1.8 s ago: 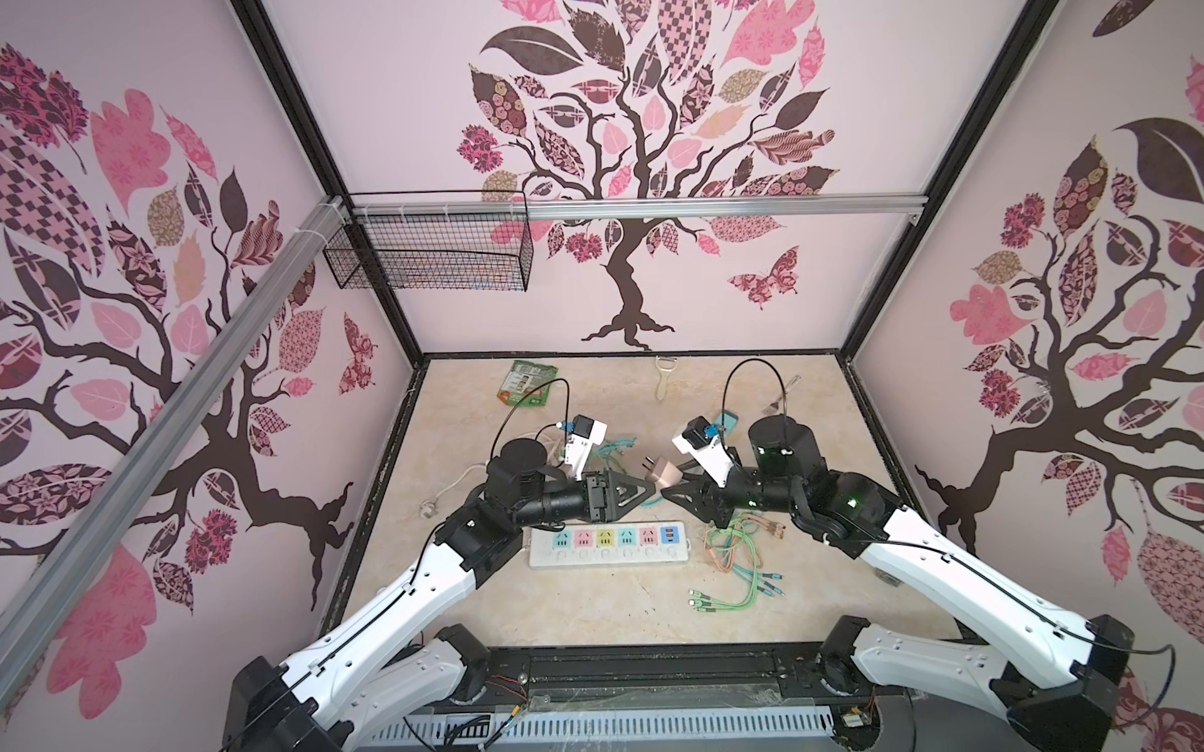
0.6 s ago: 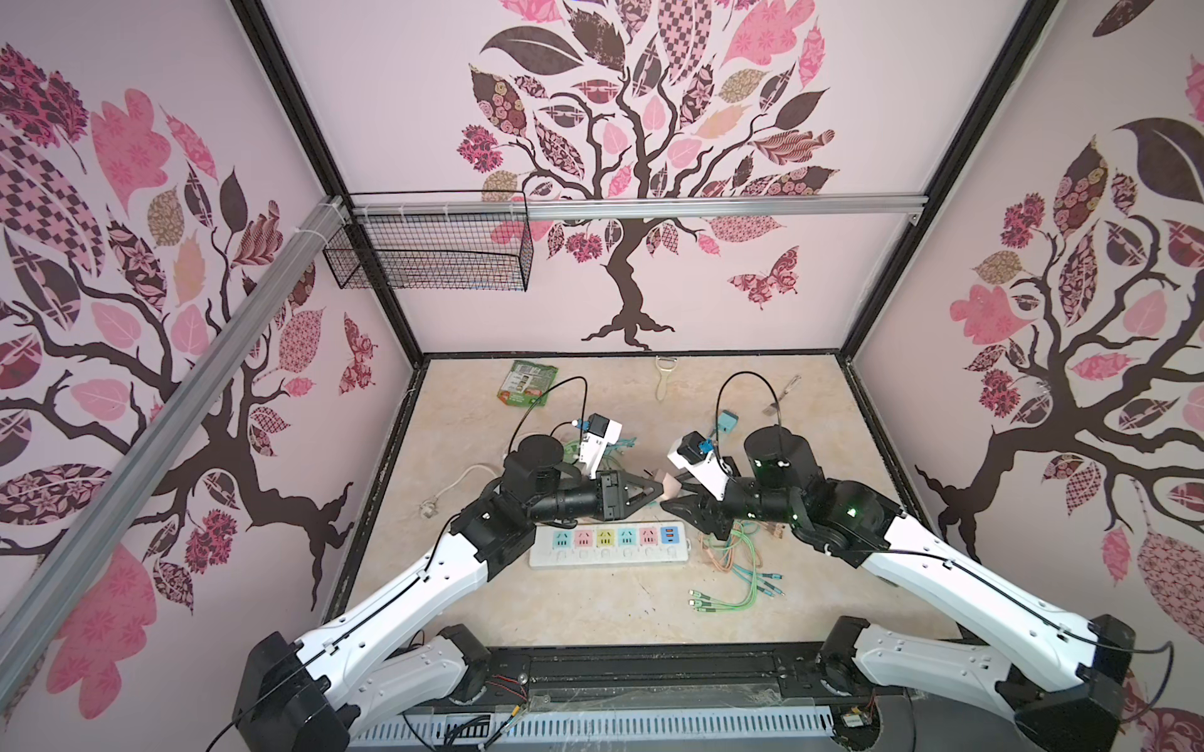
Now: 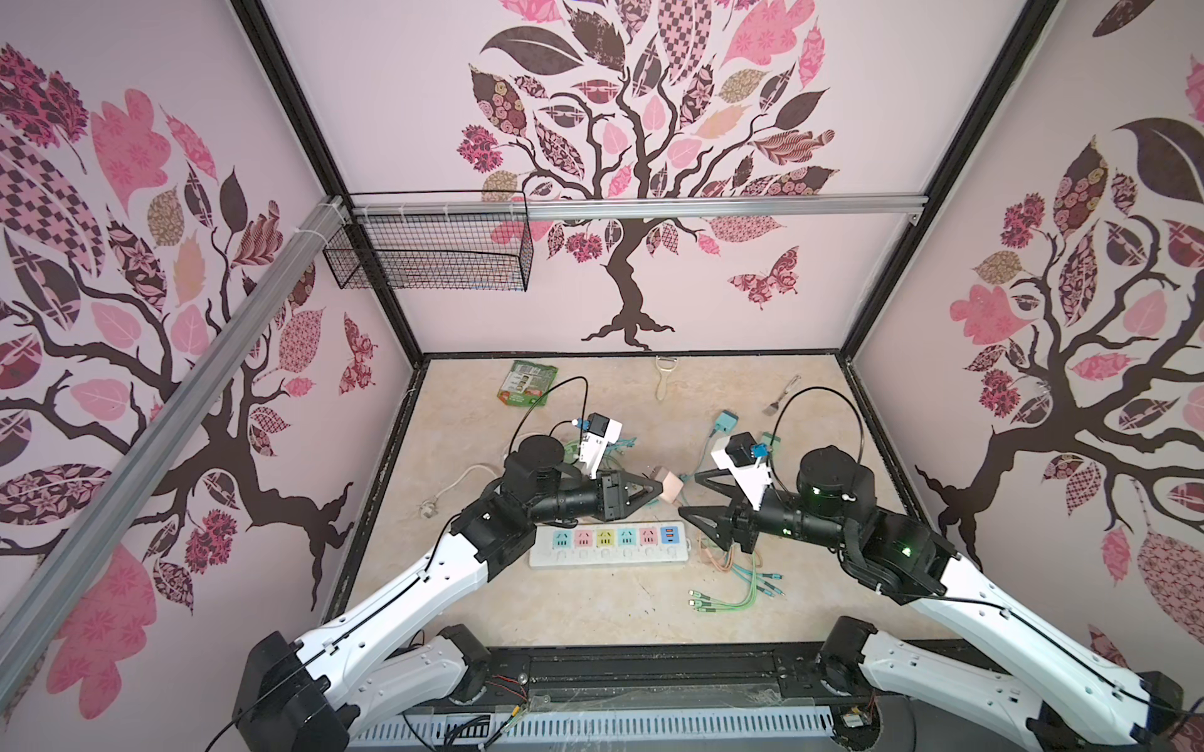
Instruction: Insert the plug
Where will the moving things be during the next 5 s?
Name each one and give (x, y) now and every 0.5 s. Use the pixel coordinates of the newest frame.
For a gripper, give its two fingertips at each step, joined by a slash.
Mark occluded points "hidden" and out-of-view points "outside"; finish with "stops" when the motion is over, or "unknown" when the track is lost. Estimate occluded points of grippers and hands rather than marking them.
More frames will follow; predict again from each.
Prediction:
pink charger plug: (666, 483) (670, 468) (664, 462) (667, 467) (674, 474) (670, 476) (667, 474) (663, 472) (653, 460) (637, 439) (620, 418)
robot's left gripper: (653, 487)/(660, 488) (655, 470)/(661, 474) (649, 463)/(652, 469) (657, 471)/(659, 479) (663, 480)/(666, 490) (661, 483)/(663, 494) (658, 481)/(661, 492) (645, 486)/(653, 506) (595, 497)/(612, 509) (533, 518)/(556, 515) (518, 536)/(543, 529)
robot's right gripper: (679, 511)/(694, 479) (676, 532)/(682, 505) (673, 522)/(672, 497) (675, 503)/(672, 482) (676, 490)/(673, 476) (679, 486)/(675, 475) (675, 483)/(671, 473) (671, 480)/(670, 470) (657, 465)/(660, 454) (636, 454)/(643, 443) (619, 417)/(627, 405)

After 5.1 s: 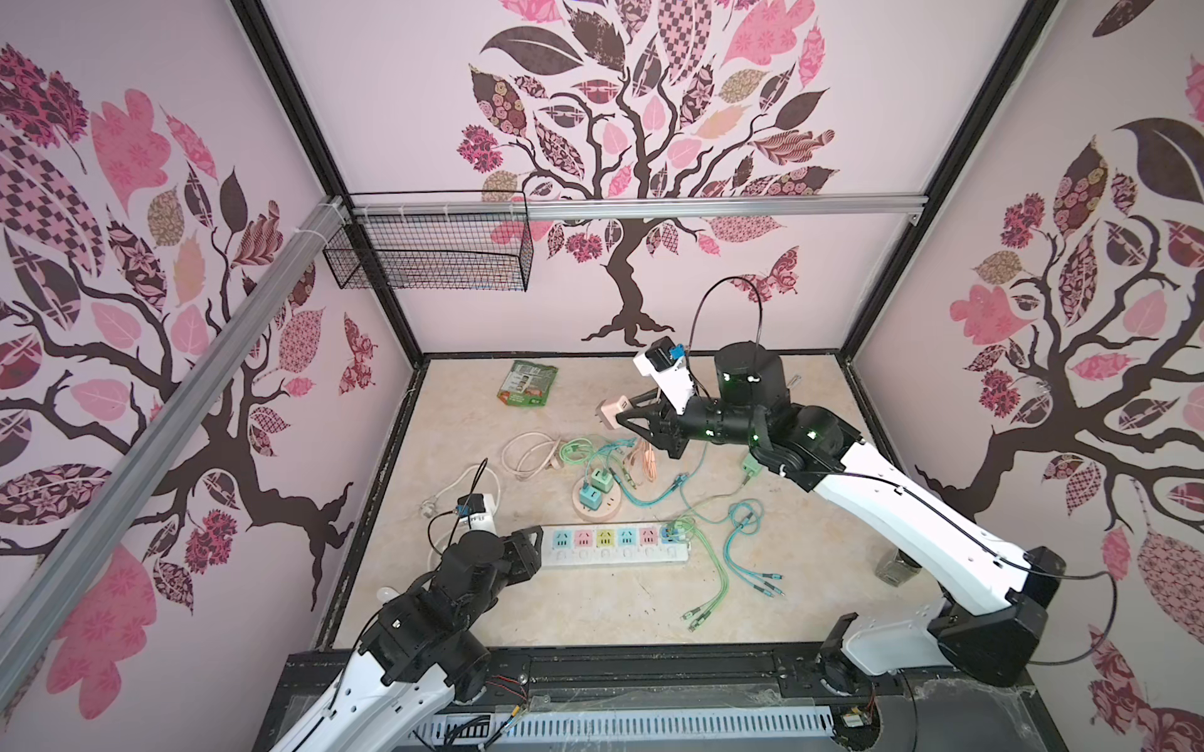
pink charger plug: (615, 412) (601, 395) (561, 351) (544, 375) (549, 446) (554, 492) (563, 519) (564, 528) stops
robot's left gripper: (515, 539)/(541, 531) (510, 543)/(537, 533) (510, 543)/(536, 532) (510, 546)/(535, 535) (504, 555)/(529, 541) (506, 564)/(529, 551) (515, 565)/(535, 555) (522, 561)/(538, 553) stops
robot's right gripper: (618, 417)/(625, 406) (610, 394)/(618, 383) (563, 356)/(571, 345) (540, 361)/(548, 352) (545, 460)/(551, 451) (551, 490)/(557, 480) (562, 519)/(566, 508) (564, 530)/(569, 518) stops

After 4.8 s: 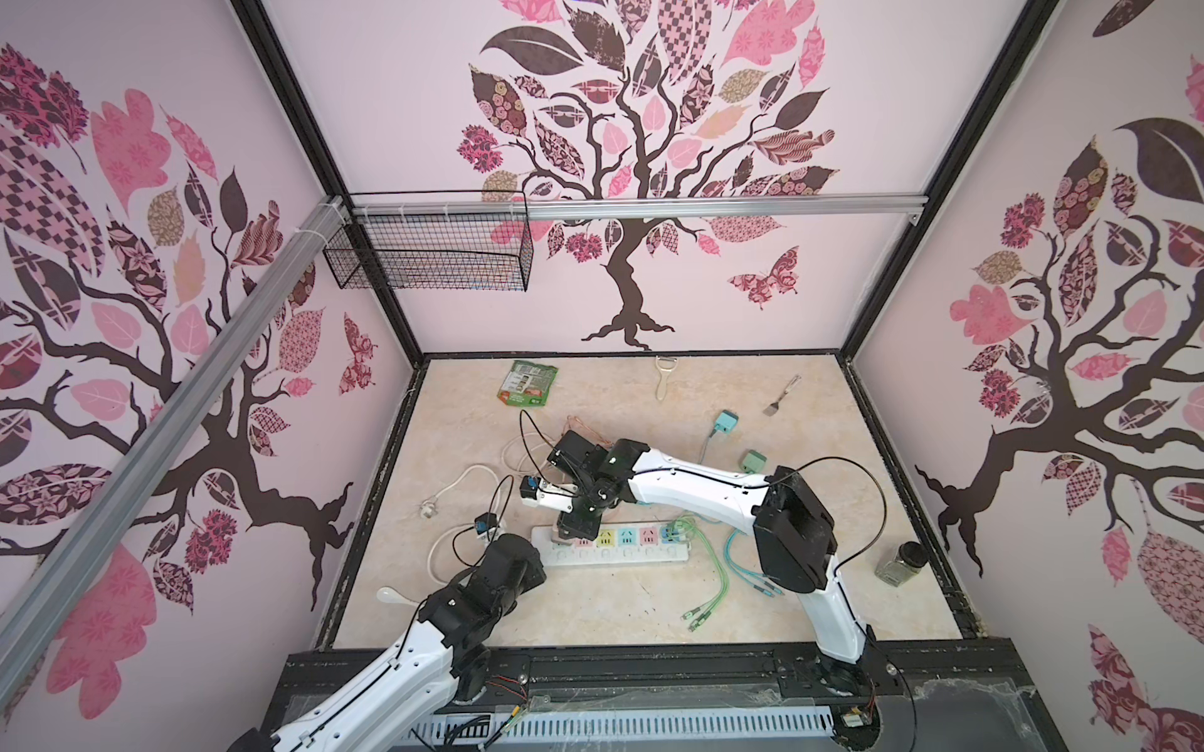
robot's left gripper: (527, 559)/(538, 553) (528, 557)/(538, 551) (528, 556)/(537, 551) (528, 556)/(537, 551) (528, 556)/(537, 552) (527, 558)/(539, 552) (524, 563)/(539, 555) (519, 566)/(542, 555) (519, 551)/(544, 540) (526, 539)/(553, 529) (526, 537)/(554, 528)
robot's right gripper: (563, 537)/(566, 524) (563, 541)/(564, 527) (562, 542)/(562, 528) (562, 543)/(563, 530) (563, 542)/(563, 528) (566, 550)/(567, 532) (569, 555)/(574, 525) (582, 535)/(591, 502) (650, 485)/(676, 464) (728, 459)/(764, 460) (740, 460)/(773, 469)

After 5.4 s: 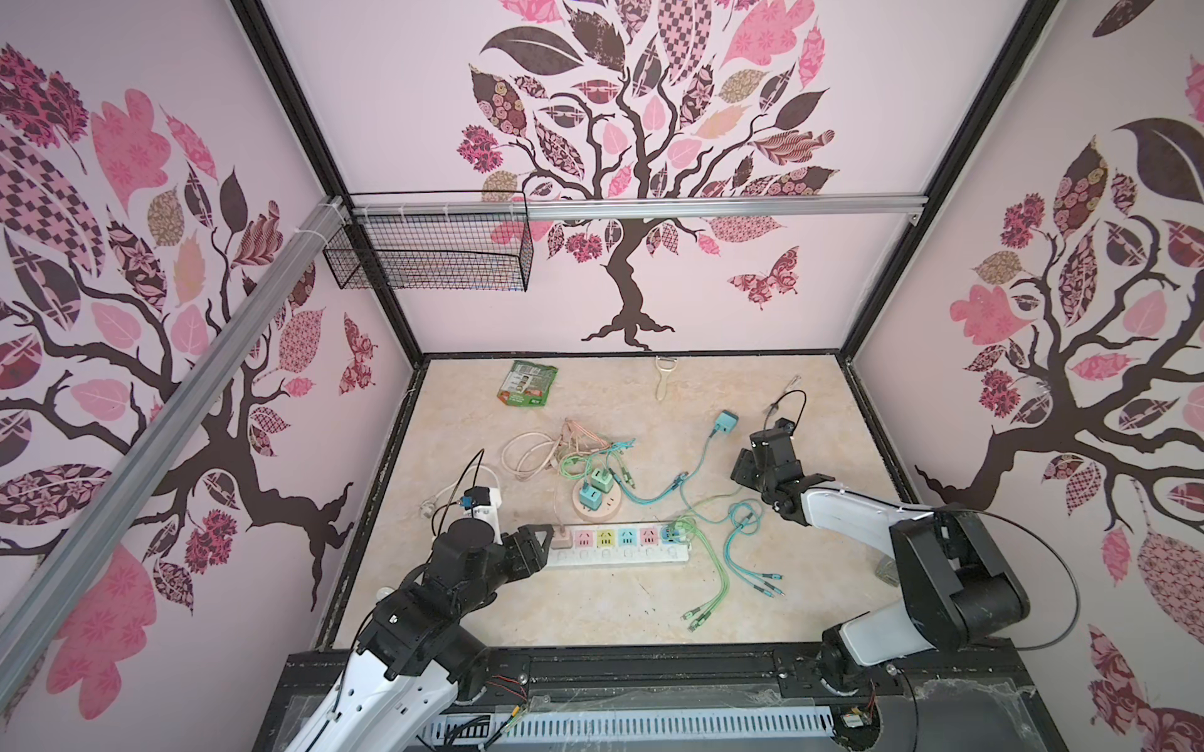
green charger plug: hidden hidden hidden hidden (736, 435) (721, 422) (680, 450) (653, 486) (647, 498) stops
robot's left gripper: (523, 539)/(552, 530) (523, 539)/(552, 530) (522, 539)/(551, 531) (523, 539)/(552, 531) (526, 537)/(555, 529) (562, 532)/(587, 529) (593, 519)/(613, 519) (613, 506)/(630, 505) (627, 511)/(642, 512) stops
robot's right gripper: (740, 460)/(768, 471) (739, 460)/(764, 471) (738, 458)/(760, 468) (738, 457)/(755, 464) (731, 435)/(748, 438) (711, 428)/(729, 423) (673, 466)/(687, 451) (651, 502)/(661, 482) (641, 522)/(649, 499) (639, 526)/(646, 502) (649, 528)/(662, 493)

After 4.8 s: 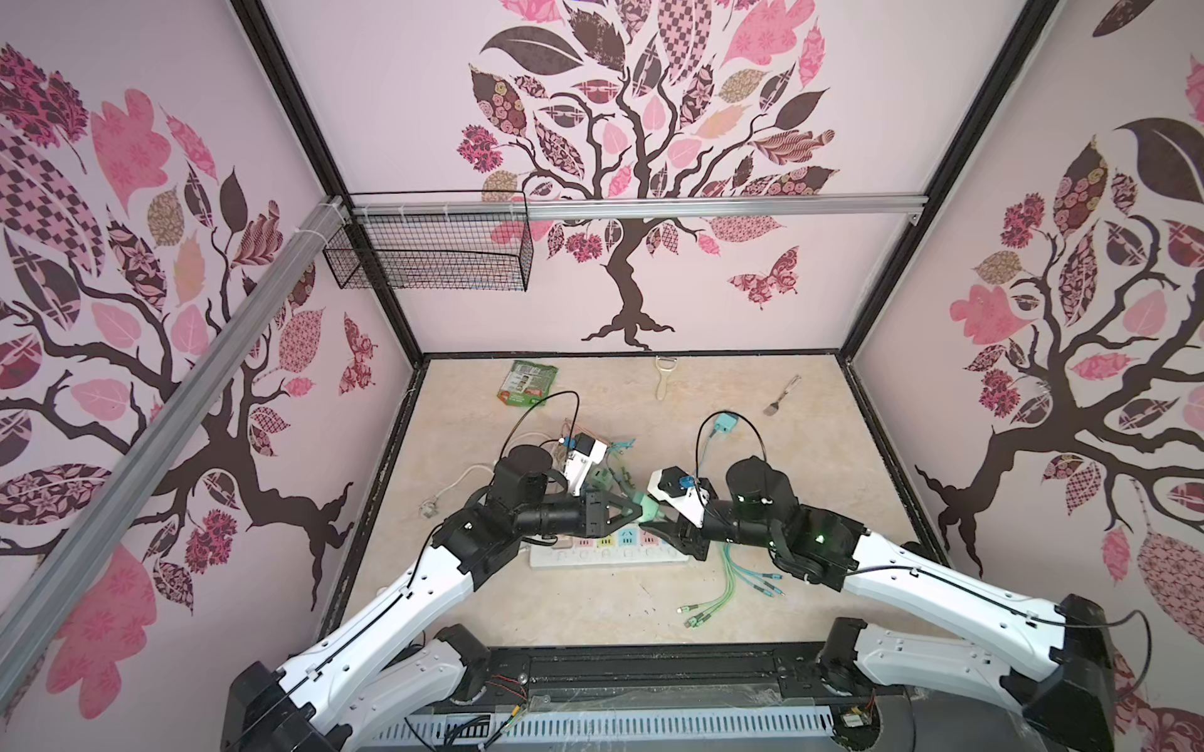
green charger plug: (645, 508) (645, 493) (649, 489) (645, 489) (641, 488) (639, 487) (638, 487) (641, 479) (658, 441) (653, 395) (630, 352)
robot's left gripper: (632, 511)/(639, 512) (634, 495)/(641, 497) (639, 491)/(644, 496) (636, 491)/(639, 498) (633, 490)/(635, 499) (630, 490)/(632, 499) (630, 490)/(632, 499) (626, 489)/(632, 505) (598, 504)/(609, 521) (565, 517)/(588, 523) (544, 532)/(570, 534)
robot's right gripper: (640, 527)/(648, 500) (659, 538)/(669, 504) (657, 540)/(658, 514) (657, 522)/(655, 500) (652, 510)/(648, 493) (645, 499)/(642, 485) (638, 496)/(636, 486) (643, 494)/(643, 485) (667, 448)/(672, 439) (657, 396)/(665, 389) (627, 348)/(636, 342)

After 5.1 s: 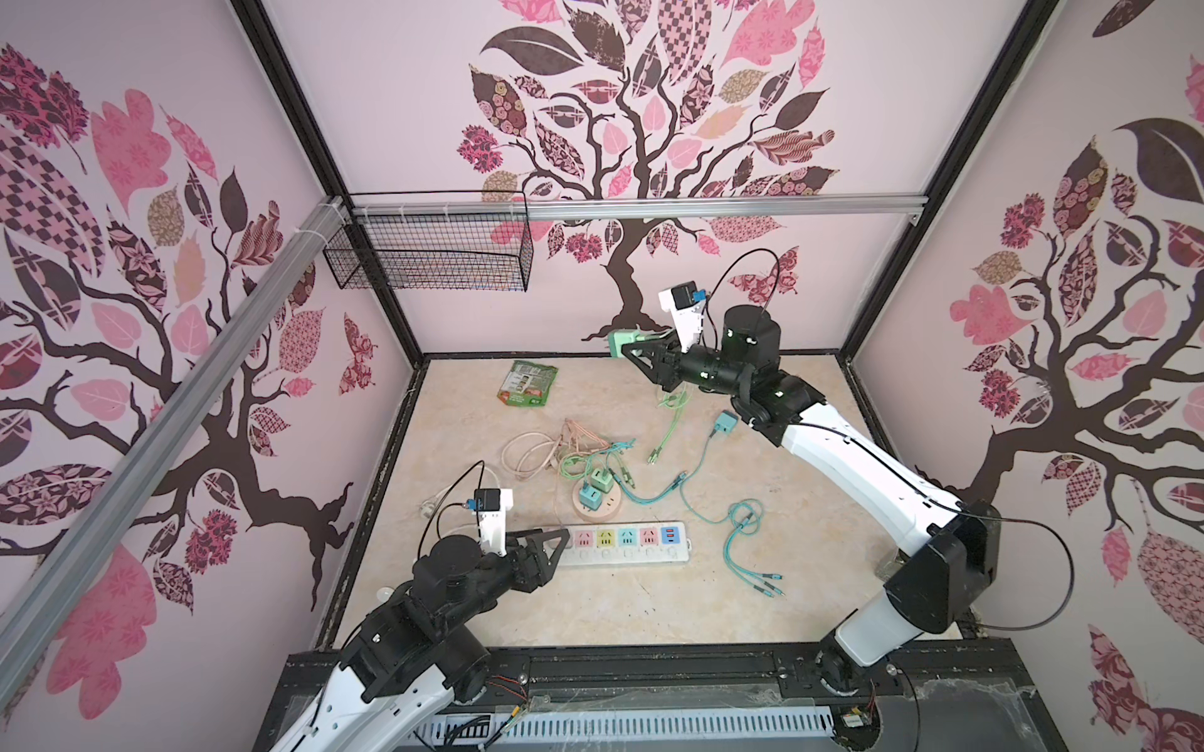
green charger plug: (625, 344) (625, 414) (613, 457) (615, 483) (617, 503) (616, 518) (613, 529) stops
robot's left gripper: (543, 533)/(568, 535) (521, 538)/(550, 533) (511, 541)/(541, 532) (514, 548)/(541, 535) (517, 549)/(543, 537) (521, 552)/(542, 542) stops
robot's right gripper: (623, 348)/(631, 342) (624, 417)/(631, 412) (614, 463)/(619, 455) (618, 490)/(622, 481) (617, 512)/(622, 502) (615, 520)/(620, 509) (615, 532)/(619, 520) stops

